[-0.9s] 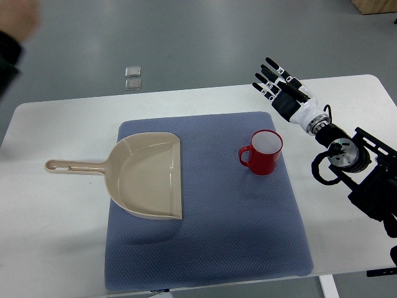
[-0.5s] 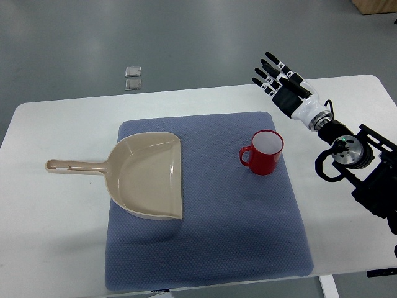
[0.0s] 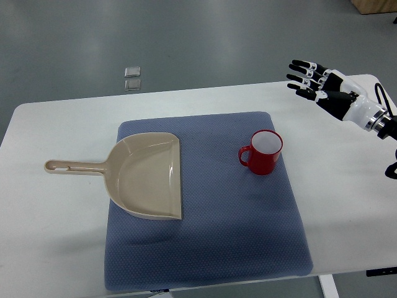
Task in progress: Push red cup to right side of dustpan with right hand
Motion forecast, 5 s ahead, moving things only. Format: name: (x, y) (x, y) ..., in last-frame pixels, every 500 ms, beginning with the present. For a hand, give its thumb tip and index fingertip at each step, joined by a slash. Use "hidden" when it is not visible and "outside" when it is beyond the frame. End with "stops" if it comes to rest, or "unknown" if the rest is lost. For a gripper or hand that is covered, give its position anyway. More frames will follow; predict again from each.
red cup: (264, 153) (264, 153) (264, 153) (264, 153) (264, 153) (263, 153) (247, 157) (224, 161) (206, 165) (204, 170) (203, 171)
right robot hand: (297, 92)/(293, 62) (287, 129)/(284, 94) (281, 144)/(279, 108) (277, 154)/(275, 119) (269, 159)/(267, 125) (258, 163)/(257, 129) (235, 166)/(235, 131) (211, 168)/(212, 132) (195, 171)/(196, 134) (192, 178)/(193, 141) (190, 178)/(191, 140)

